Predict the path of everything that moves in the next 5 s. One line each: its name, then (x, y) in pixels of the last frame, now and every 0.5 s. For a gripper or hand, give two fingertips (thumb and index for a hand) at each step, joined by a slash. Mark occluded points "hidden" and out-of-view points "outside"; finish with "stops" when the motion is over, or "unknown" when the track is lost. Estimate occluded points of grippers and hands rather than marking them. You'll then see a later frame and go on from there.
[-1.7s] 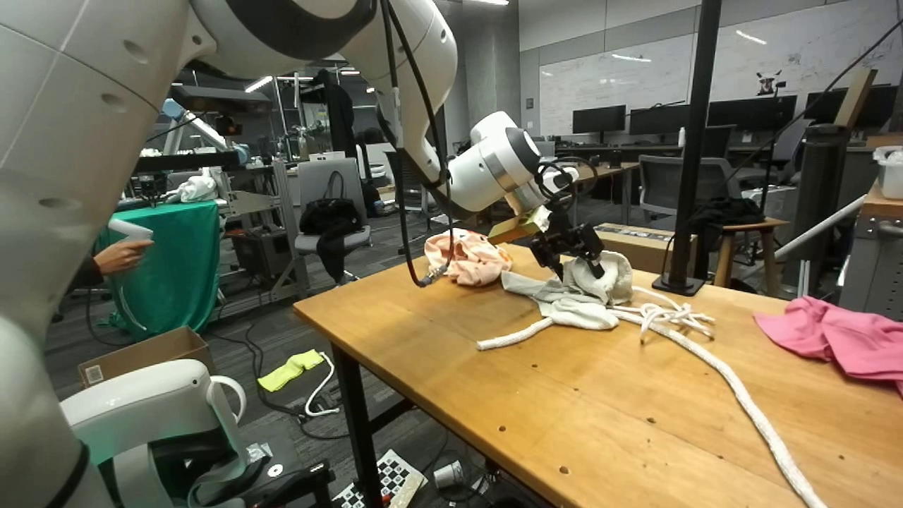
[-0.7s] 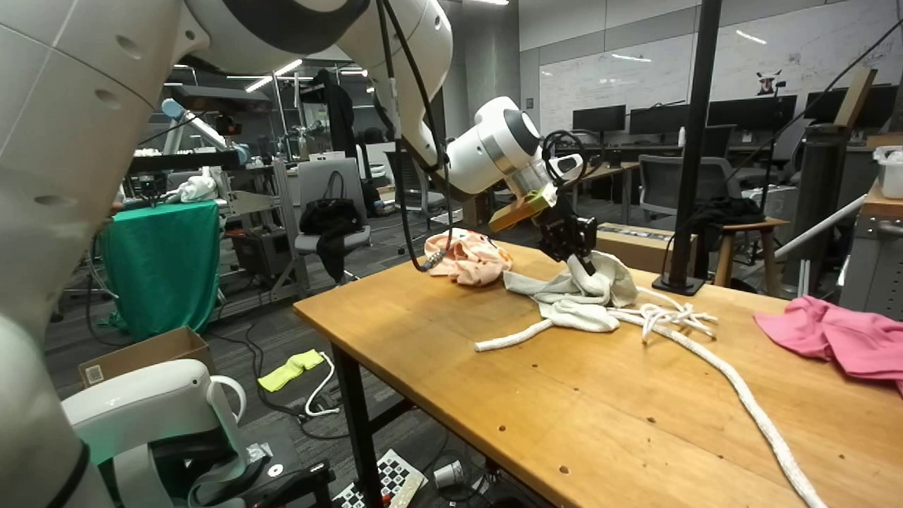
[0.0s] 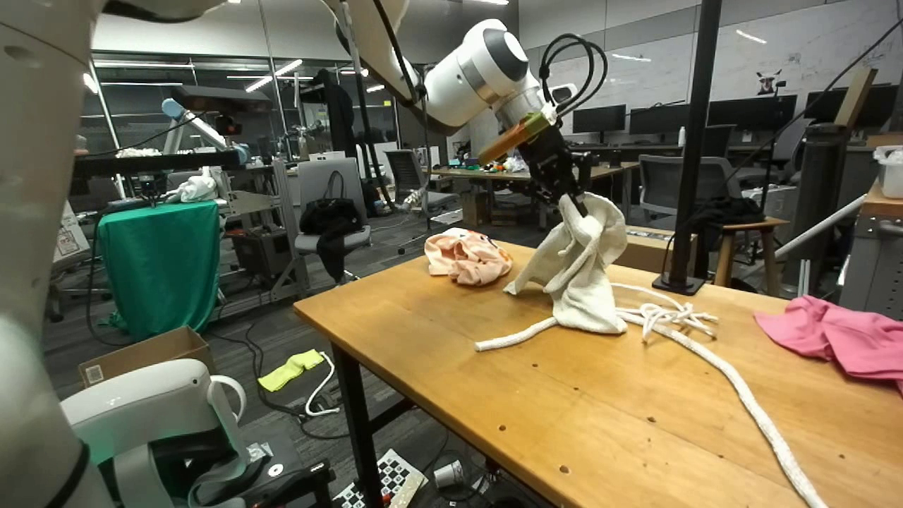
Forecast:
off-white towel: (578, 265) (532, 255) (486, 245) (434, 261) (421, 278) (409, 291) (399, 291) stops
white VR controller: hidden hidden (41, 134) (48, 151) (56, 158) (63, 160) (78, 168) (84, 170) (91, 173) (95, 177) (91, 190)
human hand: outside outside (38, 134)/(69, 141) (43, 155)/(67, 160) (52, 161)/(73, 167) (62, 164)/(81, 170) (85, 175)/(103, 179) (91, 175)/(109, 179) (97, 176)/(115, 179) (101, 179)/(119, 181) (95, 190)/(116, 193)
gripper: (585, 215)/(577, 218) (538, 181)/(529, 184) (484, 179)/(475, 180) (434, 205)/(426, 204) (415, 242)/(408, 241) (393, 258)/(386, 256) (381, 256)/(377, 253) (375, 259)/(371, 256) (384, 266)/(370, 255) (419, 260)/(391, 252) (447, 230)/(417, 226)

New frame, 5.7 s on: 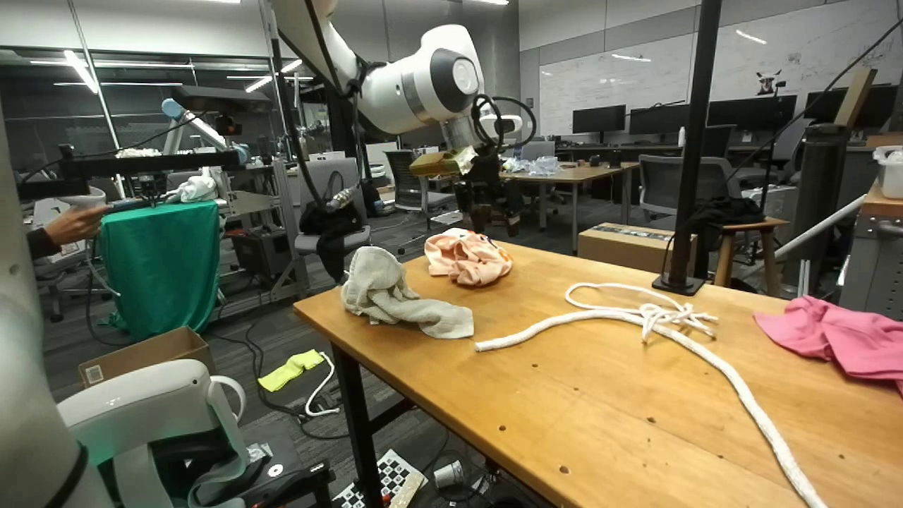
thick white rope: (680, 370) (680, 370) (680, 370) (680, 370) (680, 370) (680, 370) (680, 370) (681, 371) (683, 373) (689, 384) (703, 395)
white VR controller: (85, 207) (75, 223) (67, 234) (65, 240) (66, 244) (66, 247) hidden hidden hidden hidden hidden
human hand: (88, 207)/(111, 209) (79, 228)/(109, 229) (71, 243)/(100, 241) (69, 251)/(96, 245) (71, 253)/(96, 248) (69, 258)/(89, 256) (69, 259)/(88, 259) (68, 260)/(84, 260) outside outside outside
gripper: (515, 235)/(482, 232) (536, 269)/(502, 263) (540, 294)/(503, 283) (548, 305)/(506, 291) (549, 313)/(505, 299) (551, 321)/(507, 308) (552, 331)/(513, 320) (545, 333)/(531, 329) (547, 339)/(537, 336) (569, 368)/(558, 365) (583, 408)/(571, 403)

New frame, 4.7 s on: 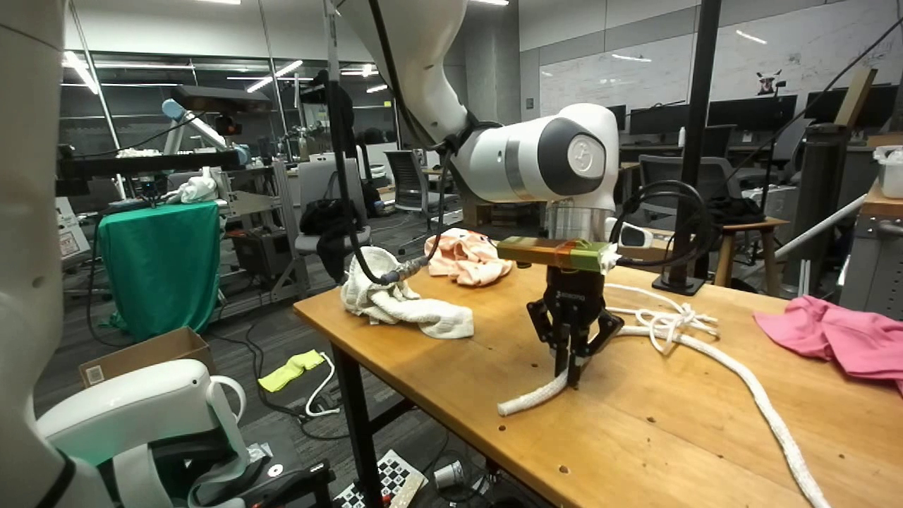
thick white rope: (691, 388) (709, 399) (708, 397) (706, 394) (686, 385) (667, 375) (642, 374) stops
white VR controller: hidden hidden hidden hidden hidden hidden hidden (7, 216) (37, 233) (61, 252) (69, 264)
human hand: outside outside outside outside outside (3, 210)/(17, 210) (1, 214)/(13, 214) (7, 220)/(27, 218) (40, 235)/(69, 235) (64, 255)/(91, 256) (71, 271)/(89, 272)
gripper: (574, 381)/(563, 377) (594, 423)/(581, 418) (612, 443)/(598, 437) (593, 414)/(579, 411) (549, 390)/(537, 388) (496, 322)/(486, 322) (480, 297)/(471, 296) (514, 311)/(500, 308) (576, 283)/(533, 279) (631, 278)/(579, 277) (678, 290)/(623, 288)

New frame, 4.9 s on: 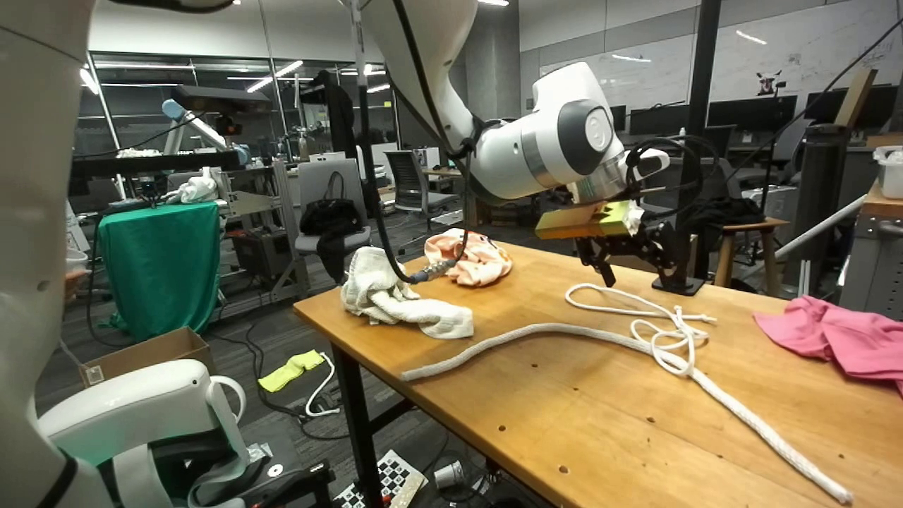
thin looped white cord: (652, 327) (652, 327) (652, 327) (653, 328) (657, 329) (659, 331) (649, 325) (635, 313) (622, 302) stops
gripper: (667, 286)/(613, 285) (703, 309)/(646, 304) (725, 333)/(666, 325) (734, 347)/(673, 337) (737, 349)/(691, 341) (723, 347)/(711, 345) (709, 342)/(698, 339) (663, 316)/(654, 314) (628, 292)/(620, 289) (630, 297)/(615, 292) (667, 310)/(625, 299)

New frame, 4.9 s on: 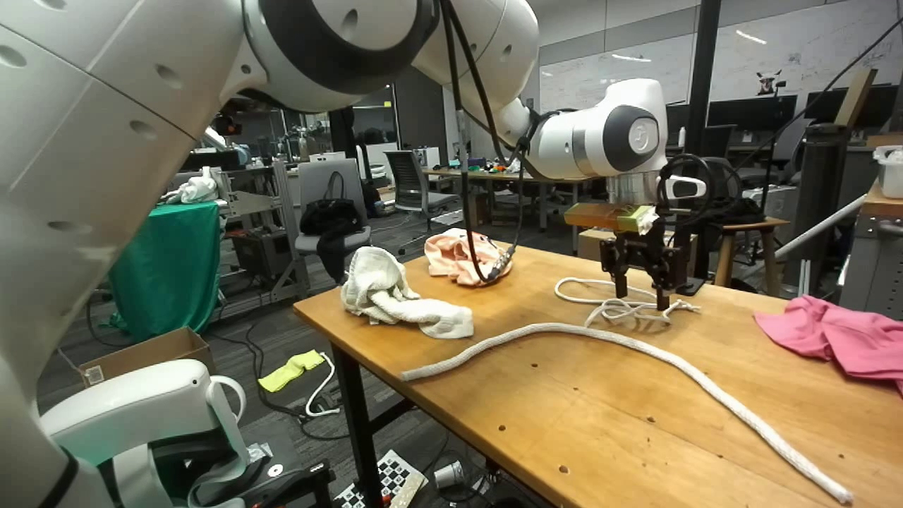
thin looped white cord: (622, 302) (622, 302) (620, 302) (619, 302) (613, 300) (610, 297) (611, 290) stops
white VR controller: hidden hidden hidden (99, 274) (102, 276) (113, 275) (126, 272) hidden hidden hidden hidden
human hand: outside outside outside (96, 284)/(113, 286) (100, 285)/(119, 286) (111, 282)/(131, 281) (124, 276)/(142, 275) outside outside outside outside
gripper: (663, 309)/(625, 298) (668, 320)/(622, 307) (658, 333)/(612, 317) (637, 329)/(602, 315) (613, 320)/(603, 315) (609, 316)/(604, 314) (615, 303)/(610, 302) (624, 293)/(619, 292) (634, 280)/(609, 275) (628, 232)/(585, 237) (589, 207)/(536, 217)

